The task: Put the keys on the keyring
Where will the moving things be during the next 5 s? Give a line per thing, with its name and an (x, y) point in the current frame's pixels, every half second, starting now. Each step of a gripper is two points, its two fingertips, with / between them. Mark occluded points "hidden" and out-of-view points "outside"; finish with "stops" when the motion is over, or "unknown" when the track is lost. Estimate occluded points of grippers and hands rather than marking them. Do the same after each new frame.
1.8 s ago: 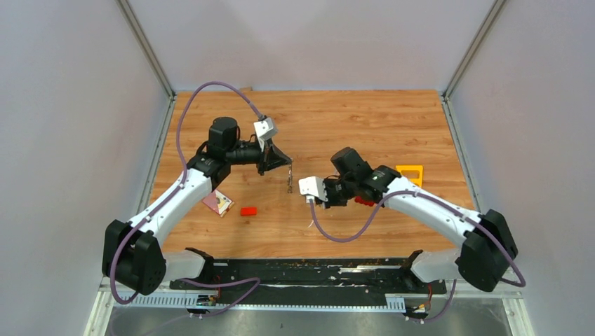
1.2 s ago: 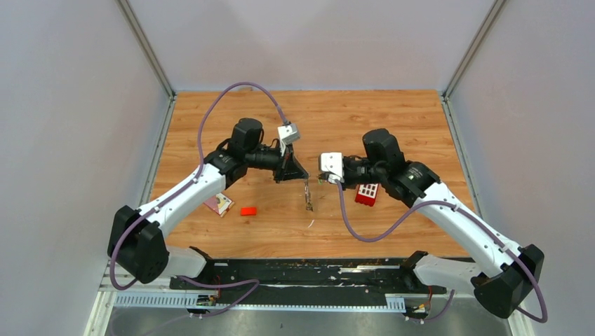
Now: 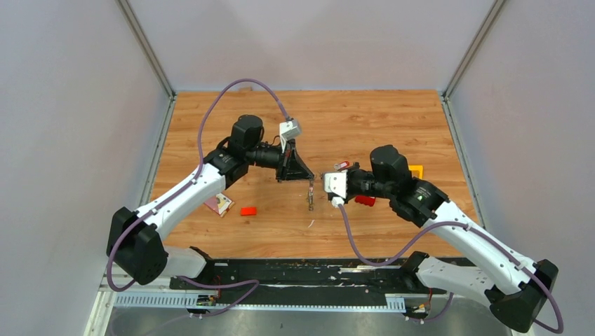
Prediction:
robot's right gripper: (321, 177)/(321, 176) (322, 178)/(322, 177) (322, 177)/(322, 176) (322, 175)/(322, 174) (323, 175)/(323, 174) (324, 176)/(324, 175) (323, 176)/(323, 175) (323, 176)/(323, 175) (322, 176)/(322, 175) (325, 176)/(327, 167) (321, 193)/(322, 174)

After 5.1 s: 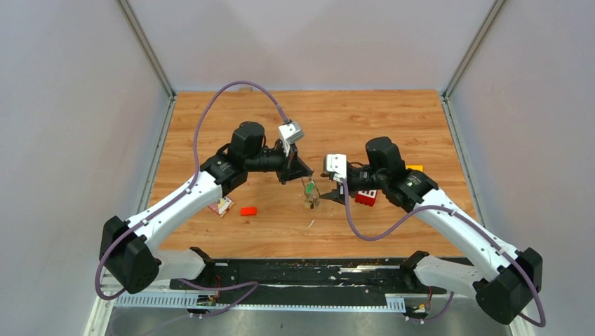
metal keyring with keys: (311, 189) (310, 182) (313, 175) (318, 170) (319, 174) stops
robot's left gripper: (313, 173)/(313, 173) (311, 165)/(311, 165) (298, 160)/(298, 160) (298, 157)/(298, 159) (298, 153)/(306, 167) (311, 169)/(313, 189) (317, 178)/(317, 178) (308, 179)/(308, 179) (303, 178)/(304, 181) (303, 177)/(303, 193) (309, 160)/(310, 180)
robot's right gripper: (320, 196)/(320, 177) (314, 190)/(315, 183) (319, 178)/(319, 176) (329, 168)/(329, 167) (331, 166)/(331, 165) (328, 172)/(328, 171) (331, 171)/(332, 169) (337, 170)/(337, 169) (336, 171)/(336, 170) (335, 172)/(335, 170) (328, 178)/(328, 176)

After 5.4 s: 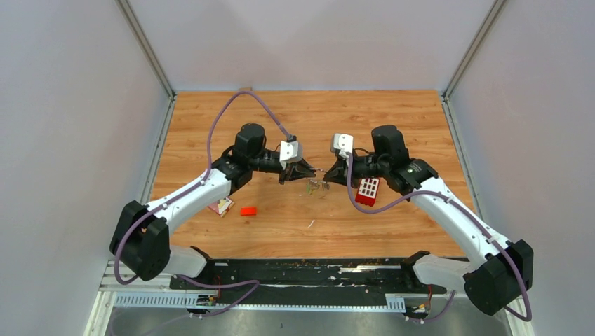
metal keyring with keys: (319, 178) (319, 178) (319, 172) (320, 170) (320, 172) (318, 177) (316, 182) (315, 190) stops
robot's left gripper: (316, 173)/(316, 175) (318, 175)/(318, 175) (317, 167)/(317, 167) (317, 168)/(317, 168) (316, 169)/(316, 169) (315, 174)/(315, 174) (314, 179)/(314, 179) (314, 176)/(315, 183) (320, 172)/(320, 185) (328, 178)/(328, 184) (327, 184)/(327, 184)
robot's right gripper: (323, 178)/(323, 177) (325, 173)/(325, 171) (329, 182)/(331, 168) (329, 184)/(329, 176) (329, 182)/(329, 177) (333, 180)/(334, 176) (335, 178)/(335, 174) (332, 181)/(332, 176) stops

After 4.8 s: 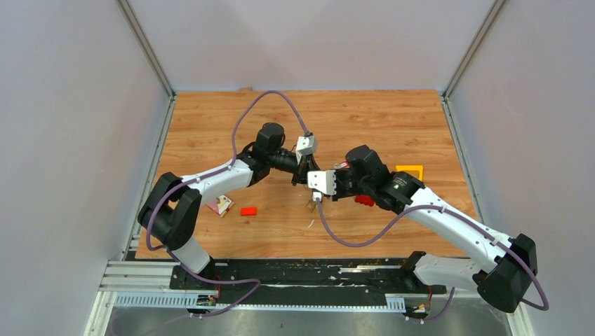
metal keyring with keys: (314, 194) (312, 187) (309, 181) (308, 178) (307, 178) (315, 179) (320, 173) (323, 173) (329, 182) (331, 182) (328, 172)
robot's left gripper: (328, 183)/(328, 183) (325, 182)/(325, 182) (318, 172)/(318, 172) (317, 169)/(317, 169) (318, 170)/(318, 170) (316, 169)/(318, 178) (320, 168)/(322, 179) (322, 177)/(322, 177) (323, 184)/(323, 184) (323, 183)/(323, 183) (317, 171)/(317, 171)
robot's right gripper: (329, 182)/(329, 178) (329, 181)/(331, 169) (330, 169)/(334, 158) (319, 170)/(320, 166) (318, 167)/(318, 165) (320, 165)/(321, 164) (325, 161)/(325, 160) (328, 159)/(329, 158) (336, 171)/(341, 157) (339, 184)/(341, 168) (355, 171)/(358, 160)

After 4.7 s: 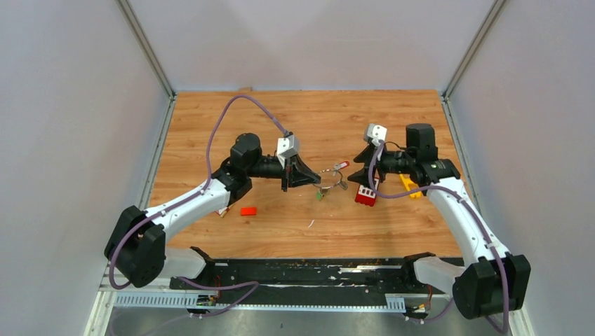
metal keyring with keys: (330, 180) (325, 165) (325, 166) (325, 166) (325, 167) (324, 169) (336, 188) (334, 196) (323, 199) (320, 202) (317, 200)
robot's left gripper: (320, 180)/(320, 180) (318, 166)/(318, 166) (318, 165)/(318, 165) (319, 164)/(319, 164) (319, 164)/(319, 164) (315, 163)/(315, 163) (310, 157)/(317, 166) (316, 170)/(315, 187) (323, 180)/(316, 198) (327, 185)/(322, 198) (325, 190)/(324, 192)
robot's right gripper: (348, 177)/(353, 160) (349, 178)/(351, 167) (341, 180)/(342, 172) (341, 172)/(342, 169) (342, 176)/(343, 174) (342, 177)/(342, 175) (341, 178)/(341, 177) (334, 184)/(334, 183) (331, 189)/(330, 188) (326, 189)/(326, 188) (330, 185)/(329, 184)

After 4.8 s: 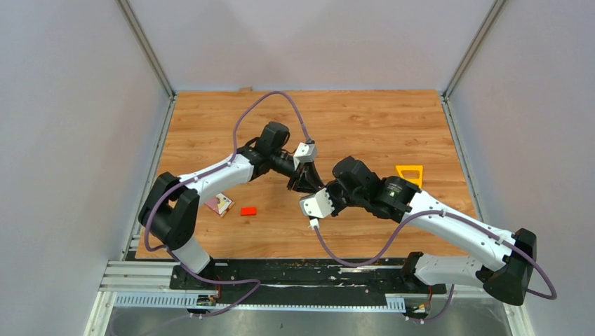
robot's left gripper: (325, 190)/(323, 195) (325, 192)/(325, 192) (323, 191)/(323, 191) (322, 193)/(322, 193) (321, 195)/(321, 195) (320, 197)/(320, 197) stops
robot's right gripper: (329, 185)/(328, 185) (330, 185)/(330, 184) (338, 180)/(337, 168) (333, 183)/(332, 171) (327, 191)/(326, 184) (326, 191)/(325, 187) (325, 192)/(324, 187) (324, 191)/(324, 190) (324, 191)/(324, 191) (324, 197)/(323, 191) (322, 198)/(321, 191)

